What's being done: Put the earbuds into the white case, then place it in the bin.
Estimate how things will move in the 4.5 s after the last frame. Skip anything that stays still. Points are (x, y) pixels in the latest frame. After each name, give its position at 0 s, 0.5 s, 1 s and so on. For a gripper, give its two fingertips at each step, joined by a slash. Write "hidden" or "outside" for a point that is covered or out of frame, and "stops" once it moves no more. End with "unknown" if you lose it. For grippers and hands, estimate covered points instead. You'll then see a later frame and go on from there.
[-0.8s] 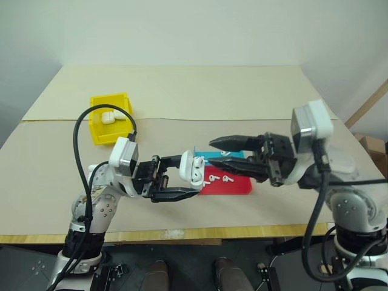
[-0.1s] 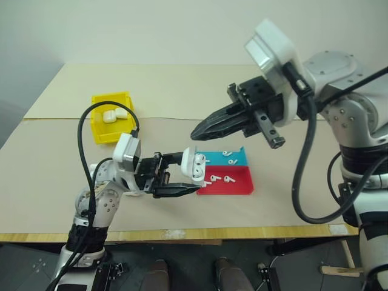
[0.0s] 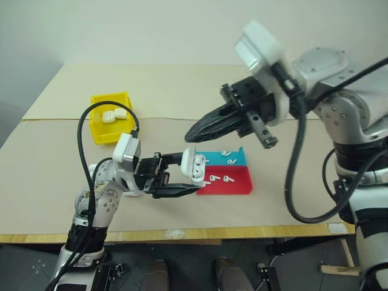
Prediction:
white earbud charging case: (194, 166) (195, 169) (197, 171) (199, 173) (184, 151) (144, 108) (124, 101) (123, 114) (122, 120) (121, 126)
left gripper: (198, 157)/(201, 188) (198, 158)/(201, 189) (199, 160)/(202, 191) (200, 161)/(202, 192) (183, 141)/(189, 167) (138, 107)/(154, 117) (114, 105)/(133, 105) (116, 124)/(132, 130) (119, 143)/(133, 159) (118, 157)/(131, 182)
right gripper: (185, 138)/(186, 141) (177, 147)/(178, 150) (181, 152)/(183, 155) (196, 153)/(197, 156) (218, 126)/(219, 129) (238, 115)/(239, 117) (248, 122)/(248, 125) (262, 138)/(263, 140) (283, 159)/(283, 161) (299, 179)/(299, 181)

